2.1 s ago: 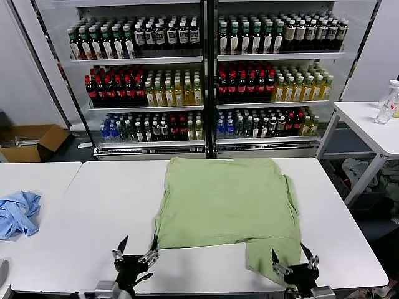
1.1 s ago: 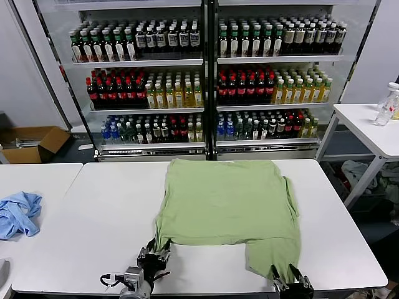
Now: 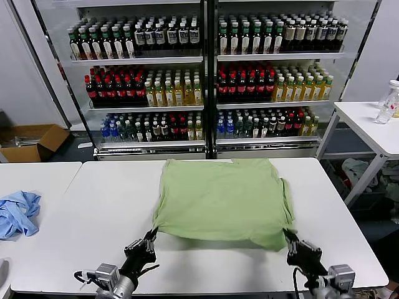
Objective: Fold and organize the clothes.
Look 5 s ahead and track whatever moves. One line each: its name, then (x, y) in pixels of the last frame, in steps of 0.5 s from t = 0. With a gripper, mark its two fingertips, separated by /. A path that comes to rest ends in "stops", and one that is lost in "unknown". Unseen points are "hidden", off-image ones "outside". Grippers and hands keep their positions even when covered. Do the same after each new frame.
green shirt: (223, 201) (223, 197) (223, 193) (223, 191) (223, 191) (222, 193) (217, 200) (211, 214) (208, 222) stops
robot's left gripper: (157, 225)/(159, 225) (161, 208)/(163, 209) (161, 200)/(166, 200) (153, 205)/(171, 207) (158, 209)/(173, 211) (162, 210)/(165, 210) (155, 221)/(157, 221) (134, 250)/(137, 250) (116, 237)/(135, 236) (124, 207)/(148, 207) (133, 188)/(155, 189)
robot's right gripper: (286, 220)/(284, 220) (280, 194)/(279, 195) (268, 186)/(264, 187) (288, 196)/(270, 200) (294, 213)/(276, 215) (283, 218)/(279, 218) (278, 228)/(276, 229) (278, 244)/(272, 246) (290, 212)/(268, 218) (278, 183)/(256, 186) (264, 170)/(243, 172)

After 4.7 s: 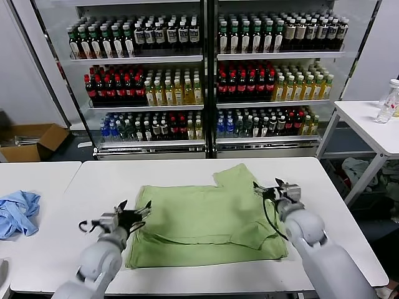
green shirt: (208, 222) (208, 222) (208, 222) (206, 222) (205, 222) (206, 220) (205, 225) (205, 230) (204, 235) (204, 235) (193, 234)
robot's left gripper: (130, 198)/(152, 198) (133, 187)/(154, 188) (135, 189)/(153, 189) (143, 193)/(148, 193) (143, 188)/(144, 188) (140, 188)/(142, 188) (139, 207)/(140, 207) (134, 217)/(146, 217) (124, 229)/(149, 228) (132, 232)/(145, 230) (123, 231)/(125, 231)
robot's right gripper: (271, 176)/(250, 179) (260, 169)/(241, 171) (253, 176)/(237, 177) (245, 179)/(241, 179) (242, 171)/(241, 171) (257, 173)/(256, 173) (269, 199)/(267, 199) (275, 214)/(264, 216) (285, 219)/(260, 222) (286, 220)/(261, 224) (288, 216)/(263, 219)

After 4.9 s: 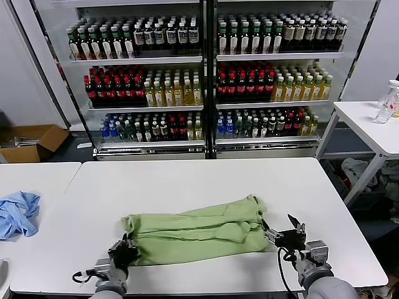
green shirt: (195, 234) (186, 231) (177, 228) (168, 225) (169, 226) (170, 227) (170, 227) (172, 226) (155, 221) (116, 209) (100, 201)
robot's left gripper: (130, 231)/(132, 231) (73, 217)/(75, 217) (113, 200)/(114, 199) (163, 201)/(164, 201) (187, 204)/(195, 201) (142, 213)/(163, 209) (127, 226)/(148, 222) (140, 226)/(147, 224) (142, 215)/(143, 214) (82, 197)/(83, 196) (95, 173)/(96, 173)
robot's right gripper: (288, 216)/(262, 220) (286, 214)/(260, 218) (286, 216)/(260, 220) (285, 215)/(260, 219) (284, 217)/(259, 220) (285, 215)/(259, 219) (287, 215)/(261, 219) (289, 215)/(263, 218) (292, 215)/(266, 218) (292, 212)/(266, 215) (292, 210)/(265, 213)

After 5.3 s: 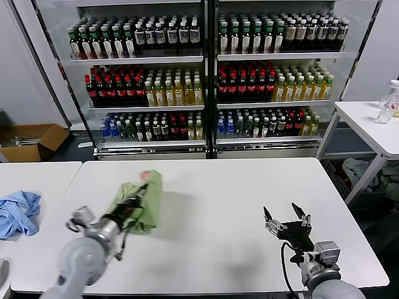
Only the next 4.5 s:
green shirt: (135, 204) (157, 207) (179, 210) (184, 211) (188, 209) (204, 201) (214, 196) stops
robot's left gripper: (144, 184)/(145, 184) (197, 193)/(198, 193) (209, 192)/(221, 192) (149, 191)/(170, 188) (125, 196)/(147, 191) (123, 199)/(145, 195) (125, 199)/(149, 197) (127, 202)/(152, 201) (125, 208)/(151, 208) (123, 209)/(150, 209)
robot's right gripper: (291, 206)/(264, 209) (292, 202)/(264, 205) (285, 202)/(259, 204) (249, 208)/(226, 209) (223, 208)/(210, 207) (231, 196)/(230, 196) (251, 175)/(244, 177) (276, 183)/(254, 187) (288, 195)/(261, 199) (292, 197)/(264, 200)

